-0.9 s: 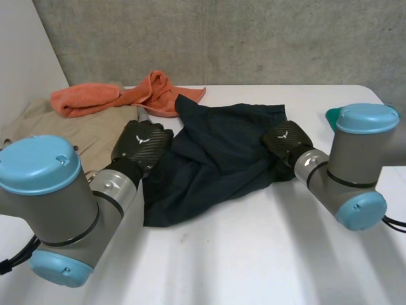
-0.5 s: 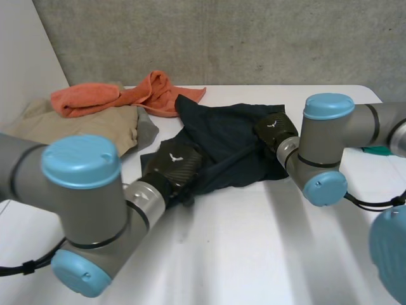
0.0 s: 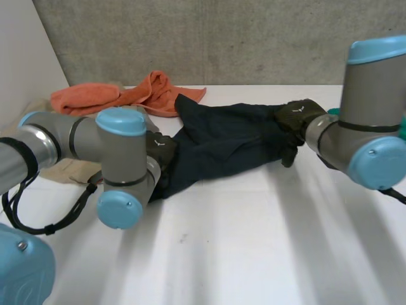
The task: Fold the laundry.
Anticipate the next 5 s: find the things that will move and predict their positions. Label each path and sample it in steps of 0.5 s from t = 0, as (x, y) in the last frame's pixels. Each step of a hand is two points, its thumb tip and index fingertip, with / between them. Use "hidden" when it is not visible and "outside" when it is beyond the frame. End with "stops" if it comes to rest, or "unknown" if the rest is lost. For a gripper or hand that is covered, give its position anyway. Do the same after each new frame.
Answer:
dark navy shorts: (218, 144) (217, 146) (217, 146) (217, 143) (216, 152) (216, 162) (218, 158) (220, 155) (227, 206) (231, 216) (227, 215)
left robot hand: (160, 189)/(171, 163) (163, 186)/(173, 161) (161, 187)/(169, 166) (156, 191)/(160, 175) (144, 150)/(151, 133) (131, 109)/(142, 91) (139, 149)/(152, 132) (147, 189)/(162, 174) (136, 266)/(155, 248) (147, 196)/(165, 166) (141, 181)/(155, 158)
right robot hand: (287, 164)/(279, 133) (271, 164)/(259, 142) (268, 163)/(255, 147) (273, 163)/(261, 149) (294, 142)/(281, 131) (315, 122)/(301, 112) (304, 159)/(289, 147) (293, 195)/(278, 182) (327, 250)/(302, 235) (327, 245)/(300, 226) (322, 243)/(294, 224)

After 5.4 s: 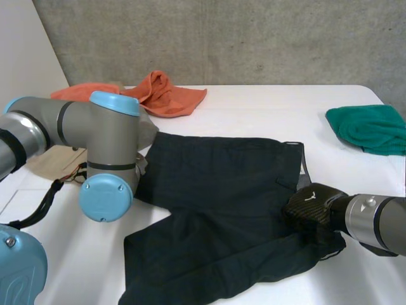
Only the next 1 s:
dark navy shorts: (223, 216) (223, 213) (222, 207)
left robot hand: (132, 187)/(141, 175) (138, 249)/(162, 207) (143, 292)/(164, 268)
right robot hand: (320, 247)/(291, 228) (315, 238)/(287, 215) (320, 226)/(296, 208)

